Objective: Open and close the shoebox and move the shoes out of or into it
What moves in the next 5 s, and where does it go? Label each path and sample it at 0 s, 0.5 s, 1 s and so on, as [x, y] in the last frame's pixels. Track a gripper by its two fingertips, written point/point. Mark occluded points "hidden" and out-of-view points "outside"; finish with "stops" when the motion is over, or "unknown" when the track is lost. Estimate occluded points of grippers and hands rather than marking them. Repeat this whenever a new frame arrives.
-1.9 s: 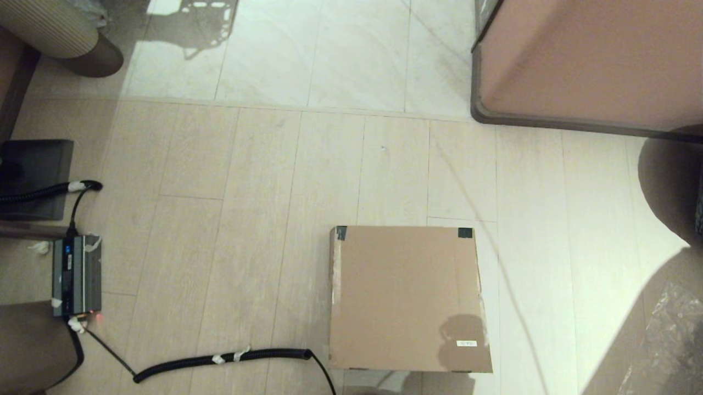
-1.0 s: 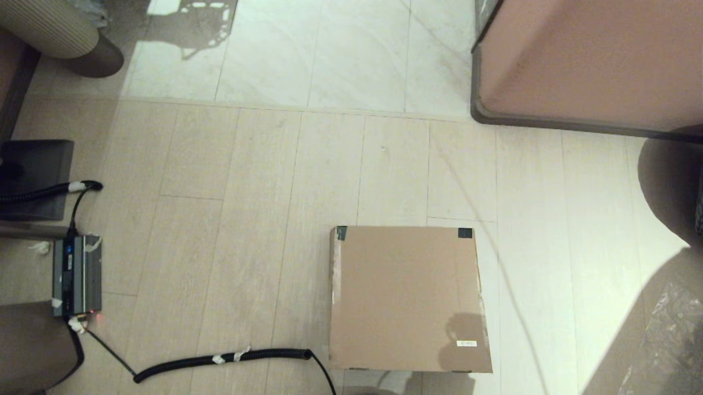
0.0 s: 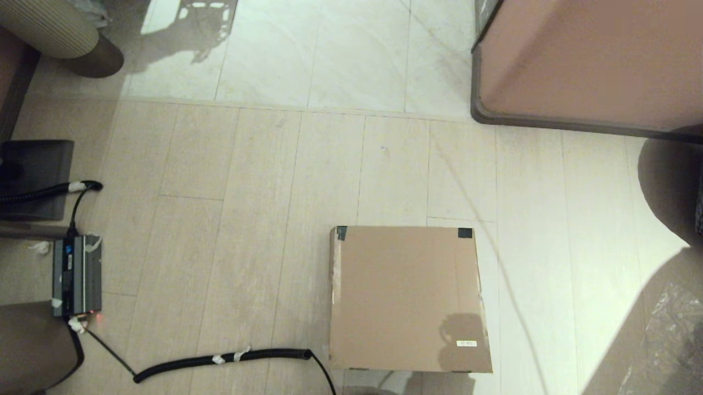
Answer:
robot's left gripper: outside outside [105, 303]/[107, 303] [208, 250]/[209, 250] [272, 267]/[273, 267] [282, 276]/[284, 276] [305, 278]/[306, 278] [316, 284]/[318, 284] [326, 293]/[327, 293] [329, 294]/[330, 294] [331, 286]/[332, 286]
robot's right gripper: outside outside outside [579, 273]/[580, 273] [524, 293]/[526, 293] [513, 304]/[514, 305] [501, 313]/[502, 314] [494, 317]/[495, 318] [488, 315]/[489, 315] [476, 312]/[477, 313] [477, 309]/[478, 309]

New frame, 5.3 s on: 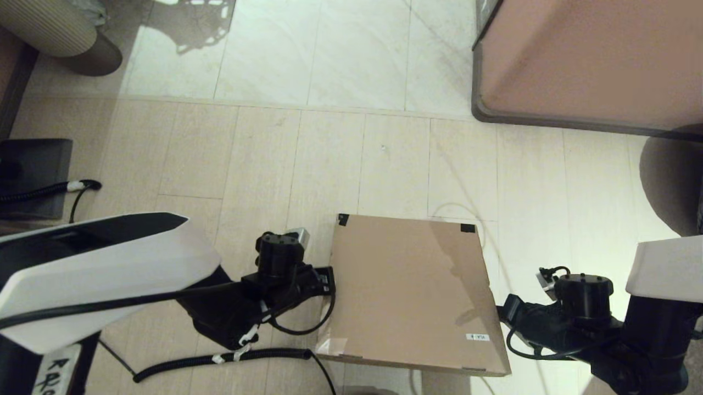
brown cardboard shoebox with hinged lid: [411, 296] [415, 295] [416, 294] [417, 292] [418, 290] [418, 285] [416, 280] [412, 269] [406, 254] [400, 239] [398, 235]
robot's left gripper: [328, 276]/[329, 276] [325, 262]/[326, 262] [326, 252]/[327, 252] [327, 241]/[328, 241] [321, 233]/[322, 233] [305, 220]/[307, 220] [281, 211]/[282, 211] [272, 207]/[273, 207] [269, 209]/[271, 208] [271, 215]/[272, 215] [272, 231]/[273, 231]
robot's right gripper: [481, 308]/[482, 308] [487, 304]/[488, 306] [494, 315]/[494, 316] [500, 311]/[500, 312] [502, 302]/[503, 303] [502, 295]/[502, 296] [501, 262]/[502, 264] [503, 227]/[503, 229] [495, 210]/[495, 212] [482, 203]/[483, 204] [452, 271]/[454, 271]

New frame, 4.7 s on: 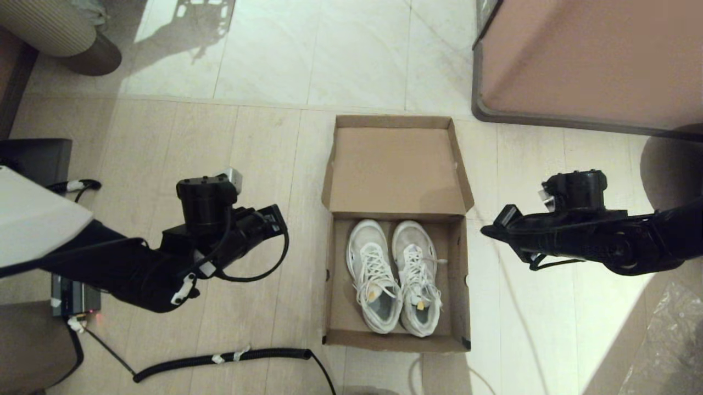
white sneaker: [373, 275] [373, 275] [373, 275] [373, 275] [373, 275] [374, 275] [374, 274] [382, 267] [426, 243] [479, 224] [528, 212]
white sneaker: [416, 278] [416, 278] [416, 278] [416, 278] [416, 278] [416, 277] [415, 277] [431, 275] [484, 263] [538, 248] [582, 232]
robot's left gripper: [275, 218]/[276, 218] [270, 237]/[271, 236] [261, 236]/[262, 236] [253, 231]/[255, 230] [250, 231]/[252, 231] [249, 230]/[250, 230] [244, 232]/[246, 231] [243, 232]/[244, 232] [241, 237]/[243, 237] [237, 250]/[239, 250] [234, 255]/[235, 255]
robot's right gripper: [479, 228]/[480, 229] [433, 290]/[437, 292] [389, 327]/[422, 326] [372, 334]/[412, 330] [383, 313]/[424, 313] [384, 300]/[414, 300] [396, 303]/[404, 302] [400, 289]/[409, 290] [446, 277]/[456, 281] [523, 223]/[533, 228] [574, 223]/[584, 228]

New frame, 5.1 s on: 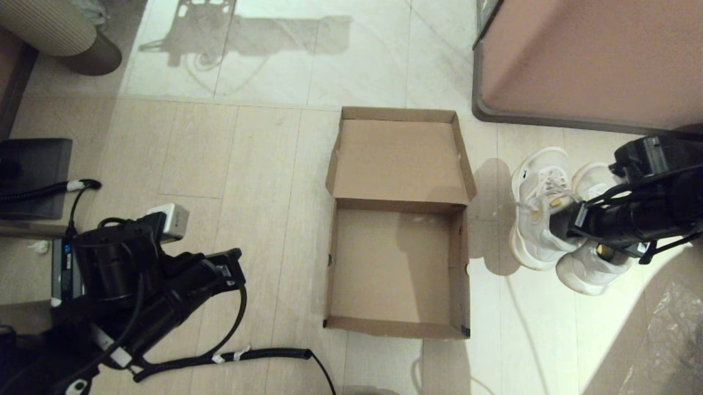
white sneaker: [540, 208] [515, 236] [513, 237] [513, 237] [513, 237] [513, 237] [513, 237] [513, 237] [515, 237] [520, 237] [506, 237]
white sneaker: [594, 228] [552, 256] [551, 257] [550, 257] [550, 257] [550, 257] [550, 257] [550, 257] [552, 257] [558, 259] [550, 262]
robot's left gripper: [233, 255]/[235, 255] [230, 255]/[232, 255] [233, 255]/[234, 255] [234, 253]/[236, 253] [237, 255]/[239, 254] [238, 263]/[240, 263] [234, 270]/[235, 269] stops
robot's right gripper: [568, 231]/[577, 235] [535, 256]/[553, 263] [529, 253]/[563, 266] [531, 254]/[572, 270] [524, 236]/[569, 253] [540, 255]/[593, 275] [528, 262]/[573, 281] [519, 259]/[559, 278] [519, 263]/[547, 275] [533, 264]/[544, 268] [555, 245]/[568, 252]

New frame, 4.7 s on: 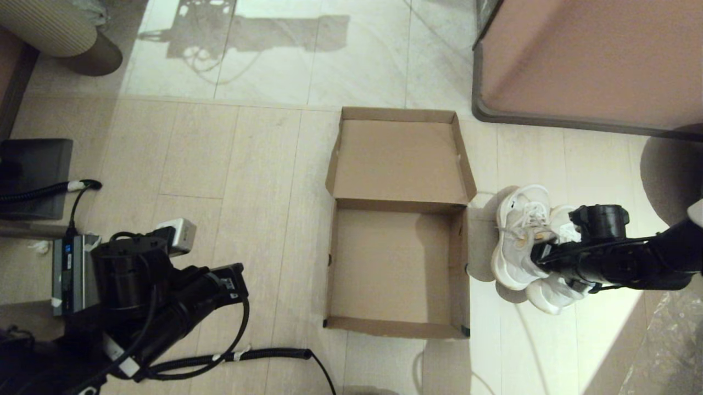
white sneaker: [522, 237] [498, 237] [464, 245] [412, 277] [389, 285] [380, 288] [375, 302] [378, 287] [381, 273] [379, 266] [378, 266]
white sneaker: [560, 259] [544, 263] [521, 273] [468, 294] [440, 297] [425, 295] [419, 302] [420, 285] [422, 269] [420, 262] [420, 262]
robot's right gripper: [539, 257]/[551, 262] [544, 246]/[557, 253] [491, 268]/[506, 272] [435, 301]/[450, 301] [408, 308]/[422, 308] [400, 309]/[412, 307] [397, 307]/[407, 306] [397, 301]/[405, 301] [404, 284]/[412, 284] [400, 284]/[411, 283] [392, 286]/[421, 284]

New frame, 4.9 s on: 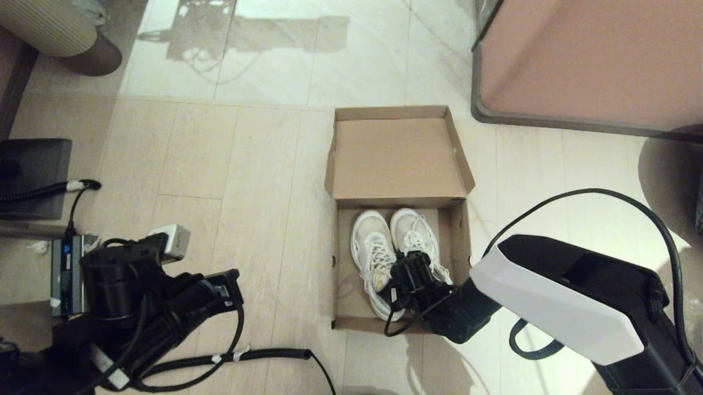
robot's left gripper: [231, 275]/[232, 275] [224, 277]/[225, 276] [233, 252]/[235, 252] [260, 237]/[262, 236] [271, 208]/[272, 208] [285, 196]/[287, 195] [298, 193]/[299, 192] [317, 192]/[318, 191] stops
robot's right gripper: [393, 286]/[420, 284] [389, 283]/[425, 280] [400, 281]/[443, 278] [450, 268]/[474, 269] [517, 228]/[518, 228] [525, 187]/[526, 188] [507, 185]/[508, 186] [494, 192]/[495, 193] [483, 180]/[484, 181] [471, 184]/[471, 185] [453, 191]/[454, 192]

